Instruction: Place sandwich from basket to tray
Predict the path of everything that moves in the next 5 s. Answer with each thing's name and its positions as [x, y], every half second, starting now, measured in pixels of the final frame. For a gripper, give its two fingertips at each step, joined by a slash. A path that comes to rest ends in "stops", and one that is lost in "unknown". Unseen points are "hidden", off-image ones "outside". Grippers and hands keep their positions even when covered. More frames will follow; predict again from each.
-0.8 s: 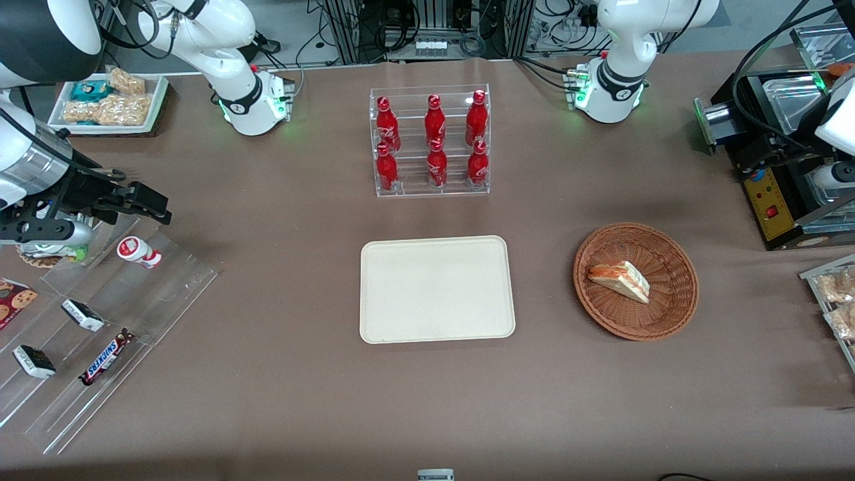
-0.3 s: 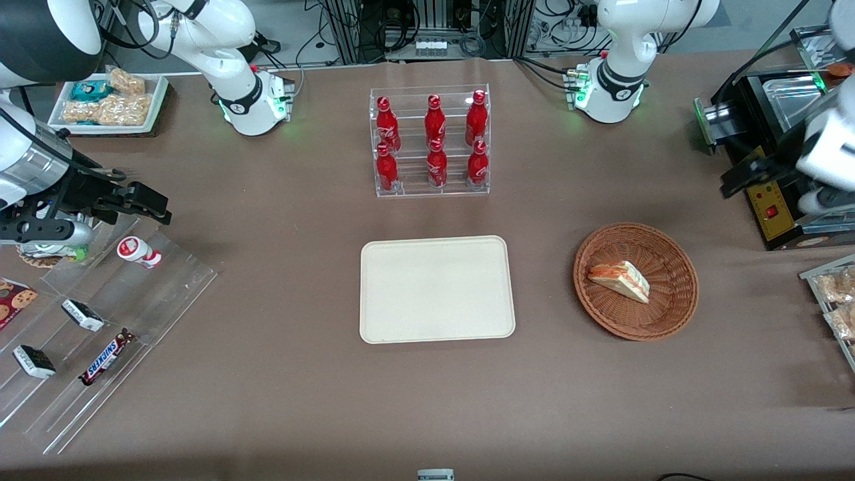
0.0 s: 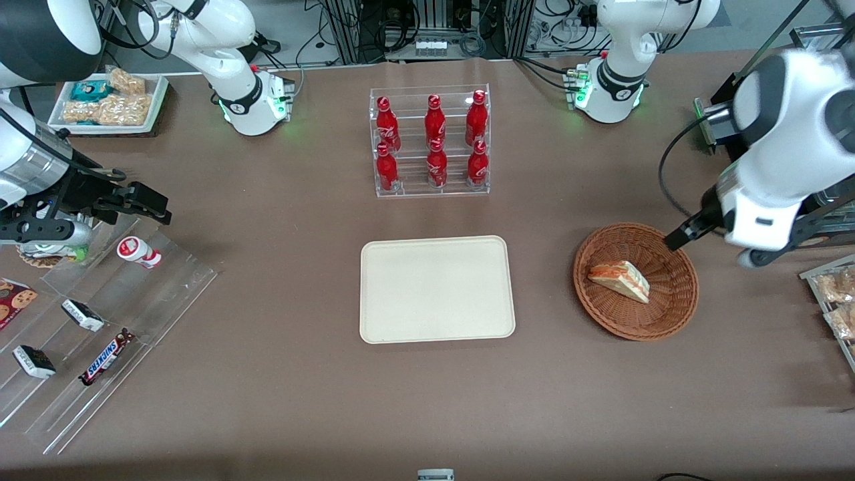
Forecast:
triangular sandwich: [621, 281] [621, 281] [621, 281] [612, 281] [602, 281] [590, 281] [535, 283] [480, 285] [437, 287] stops
gripper: [671, 244]/[708, 220] [644, 267]/[665, 237] [620, 277]/[637, 248] [614, 283]/[628, 259] [614, 275]/[620, 268] [586, 266]/[591, 263] [478, 254]/[483, 253] [430, 267]/[435, 268] [436, 269]/[443, 270] [416, 272]/[449, 276] [517, 275]/[563, 270]

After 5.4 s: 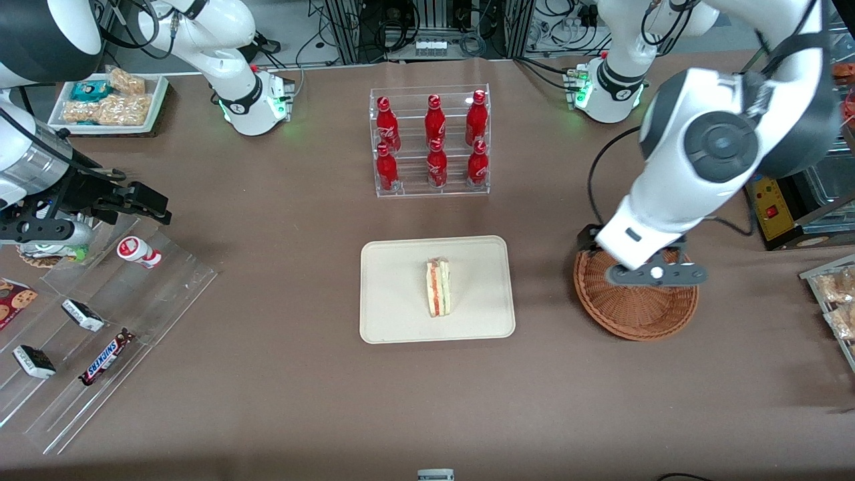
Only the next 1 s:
gripper: [590, 253]/[641, 253] [686, 230]/[741, 226] [722, 193]/[775, 182]

